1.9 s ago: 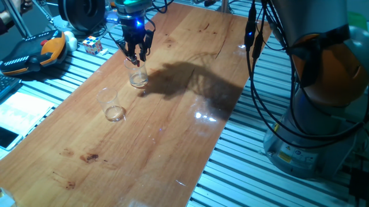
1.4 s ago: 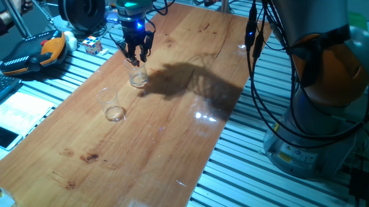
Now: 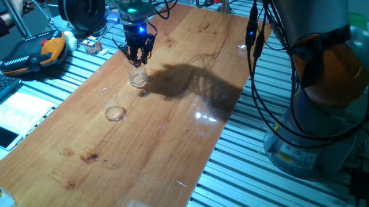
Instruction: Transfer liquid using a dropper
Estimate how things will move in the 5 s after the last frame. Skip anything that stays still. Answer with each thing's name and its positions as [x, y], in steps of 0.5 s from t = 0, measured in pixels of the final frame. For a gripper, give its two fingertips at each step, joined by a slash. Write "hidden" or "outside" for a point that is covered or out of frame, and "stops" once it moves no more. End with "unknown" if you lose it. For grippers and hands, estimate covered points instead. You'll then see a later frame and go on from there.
clear plastic dropper: [139, 70] [139, 70] [139, 70] [140, 70] [140, 69] [140, 66] [139, 61] [138, 58] [138, 54] [137, 51] [135, 54]
gripper: [137, 66]/[143, 63] [138, 66]/[143, 64] [138, 66]/[143, 64] [139, 66]/[142, 64] [140, 65]/[142, 64] [140, 62]/[142, 61] [140, 57]/[142, 56] [139, 53]/[141, 52] [138, 49]/[141, 48] stops

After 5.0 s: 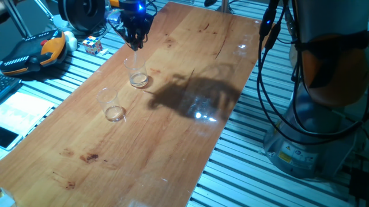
clear plastic dropper: [135, 54] [134, 58] [133, 61] [133, 62] [133, 63] [131, 66] [128, 69] [128, 69] [127, 69] [120, 71] [115, 75]
gripper: [136, 48]/[139, 47] [134, 53]/[137, 52] [133, 56]/[136, 55] [133, 56]/[136, 55] [133, 56]/[136, 55] [130, 59]/[133, 58] [128, 65]/[130, 63] [129, 63]/[132, 62] [129, 63]/[132, 62] [121, 65]/[124, 63] [115, 67]/[117, 66]

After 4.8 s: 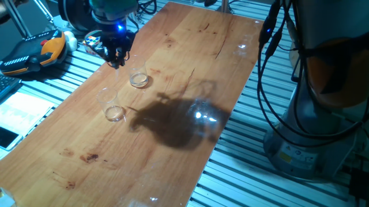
clear plastic dropper: [117, 72] [112, 78] [109, 87] [108, 93] [109, 96] [109, 98] stops
gripper: [118, 66]/[121, 64] [113, 69]/[115, 68] [109, 78]/[112, 76] [108, 86]/[111, 84] [109, 89]/[111, 87] [109, 92]/[112, 90] [109, 93]/[112, 91] stops

